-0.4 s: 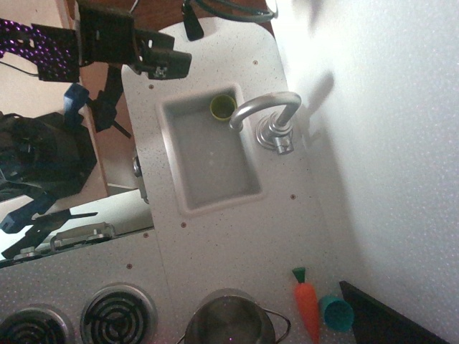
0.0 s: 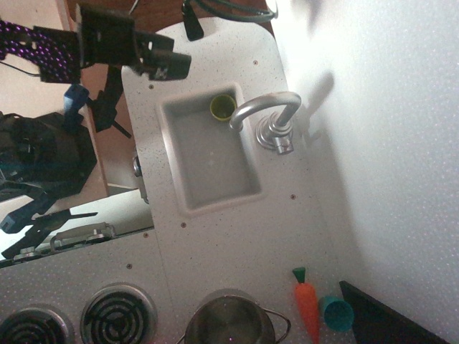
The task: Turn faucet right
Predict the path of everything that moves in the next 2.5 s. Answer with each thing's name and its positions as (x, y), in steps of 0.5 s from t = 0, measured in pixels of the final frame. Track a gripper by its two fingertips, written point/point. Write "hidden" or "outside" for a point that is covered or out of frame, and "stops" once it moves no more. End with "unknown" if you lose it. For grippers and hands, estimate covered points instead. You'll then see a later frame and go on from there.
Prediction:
silver curved faucet: (267, 109) (267, 109) (267, 109) (267, 109) (271, 114) (283, 125)
black robot gripper: (189, 62)/(186, 73) (210, 57)/(206, 68) (230, 62)/(225, 74) (248, 84)/(241, 95) (257, 114)/(249, 126) (275, 159)/(266, 171)

